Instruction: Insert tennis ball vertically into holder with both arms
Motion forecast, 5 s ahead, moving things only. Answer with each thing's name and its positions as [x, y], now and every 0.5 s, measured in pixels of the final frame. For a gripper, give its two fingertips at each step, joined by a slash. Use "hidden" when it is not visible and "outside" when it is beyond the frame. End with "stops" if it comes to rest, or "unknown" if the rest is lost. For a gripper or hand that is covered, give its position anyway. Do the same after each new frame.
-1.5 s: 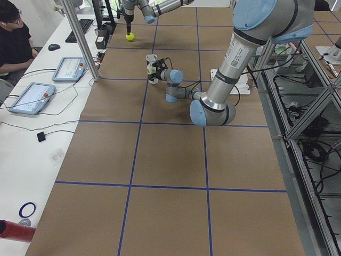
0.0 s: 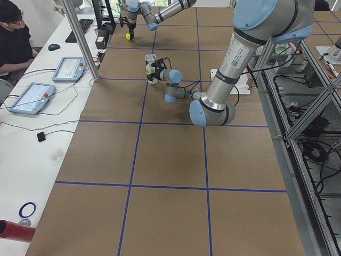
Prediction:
yellow tennis ball: [130, 37] [125, 35] [120, 33] [123, 36] [133, 42] [141, 47] [145, 49] [149, 51] [149, 56] stops
robot's right gripper: [131, 40]/[130, 33] [127, 38]/[126, 33] [118, 33]/[119, 29] [121, 42]/[125, 40] [133, 47]/[136, 45] [142, 49]/[146, 46] [146, 52]/[149, 49] [148, 54]/[151, 51] [148, 53]/[152, 49] [147, 50]/[151, 47] [148, 49]/[148, 49]

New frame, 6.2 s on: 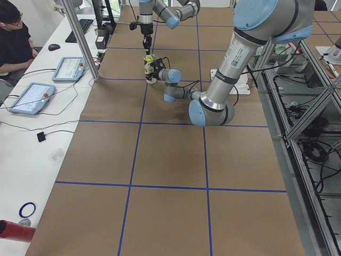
yellow tennis ball: [149, 60] [150, 70] [151, 74] stops
robot's left gripper: [146, 75]/[154, 71] [146, 77]/[154, 72] [146, 78]/[155, 72] [146, 78]/[155, 72] [146, 78]/[156, 72] [147, 79]/[156, 74] [148, 81]/[157, 75] [149, 84]/[158, 78] [155, 89]/[165, 83] [151, 95]/[161, 88] [127, 107]/[138, 98]
robot's right gripper: [148, 55]/[148, 55] [144, 52]/[146, 50] [140, 45]/[144, 43] [138, 42]/[142, 40] [137, 41]/[141, 39] [137, 41]/[141, 39] [137, 41]/[141, 39] [137, 41]/[141, 38] [136, 39]/[140, 37] [138, 35]/[142, 33] [141, 25]/[144, 23]

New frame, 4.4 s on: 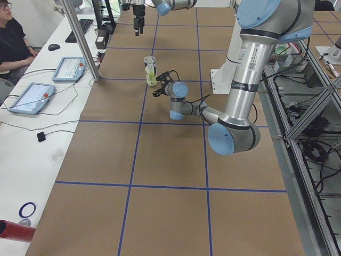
robot's left gripper: [154, 92]/[165, 86] [134, 103]/[145, 95] [117, 115]/[128, 105] [117, 125]/[127, 114] [121, 146]/[130, 132] [134, 169]/[142, 153] [139, 177]/[145, 160] [139, 179]/[146, 161] stops
robot's right gripper: [137, 37]/[141, 35] [140, 28]/[143, 26] [145, 22]/[146, 20] [151, 19]/[151, 16] [158, 16]/[157, 13] [162, 13]/[161, 9] [164, 8]/[164, 3] [168, 6]/[168, 2] stops

